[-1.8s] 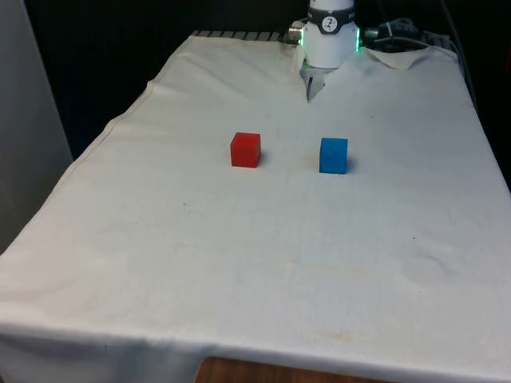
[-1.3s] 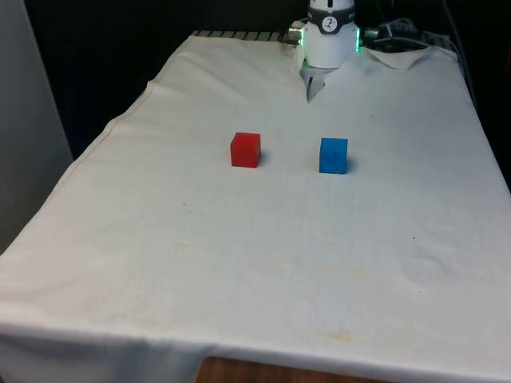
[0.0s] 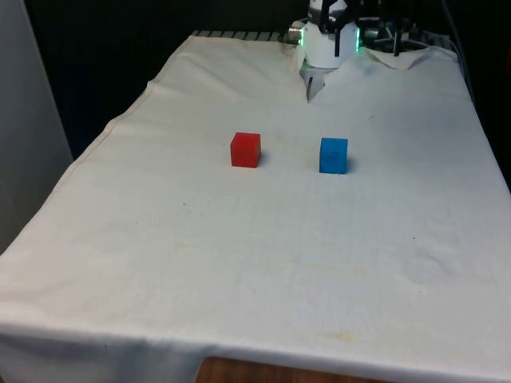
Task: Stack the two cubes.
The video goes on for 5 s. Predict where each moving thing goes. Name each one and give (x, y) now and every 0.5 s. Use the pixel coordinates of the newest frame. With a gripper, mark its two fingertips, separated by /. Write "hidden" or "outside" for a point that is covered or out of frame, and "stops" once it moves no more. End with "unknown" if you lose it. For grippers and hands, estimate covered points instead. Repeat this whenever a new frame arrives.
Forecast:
black robot gripper: (337, 56)/(396, 56) (335, 76)/(393, 77) (336, 92)/(393, 95) (336, 105)/(393, 107) (334, 117)/(389, 119) (331, 129)/(386, 130) (321, 136)/(374, 138) (311, 142)/(362, 145) (306, 147)/(357, 152) (306, 152)/(356, 157) (313, 158)/(347, 162)

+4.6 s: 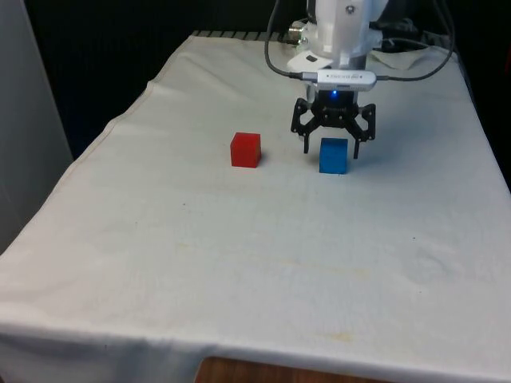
blue cube: (334, 156) (330, 156) (327, 147) (324, 128) (315, 115) (299, 113) (283, 113) (265, 113) (255, 115) (246, 120) (245, 122)
black robot gripper: (306, 152)/(355, 158) (315, 160)/(345, 164) (312, 151)/(343, 155) (308, 132)/(339, 136) (298, 120)/(331, 122) (283, 119)/(316, 120) (267, 120)/(300, 120) (250, 119)/(282, 119) (239, 121)/(272, 121) (230, 125)/(263, 125) (228, 127)/(262, 127)

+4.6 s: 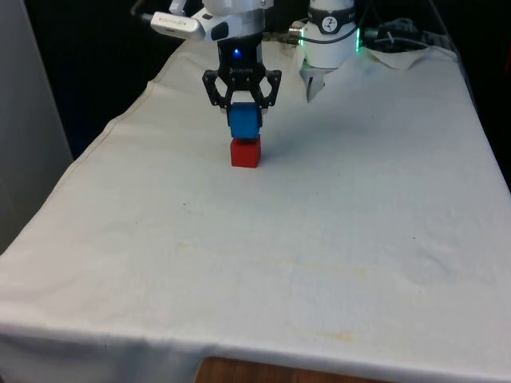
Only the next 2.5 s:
black robot gripper: (228, 126)/(261, 126) (228, 127)/(262, 128) (228, 129)/(263, 129) (228, 130)/(263, 131) (224, 119)/(267, 119) (220, 109)/(271, 108)

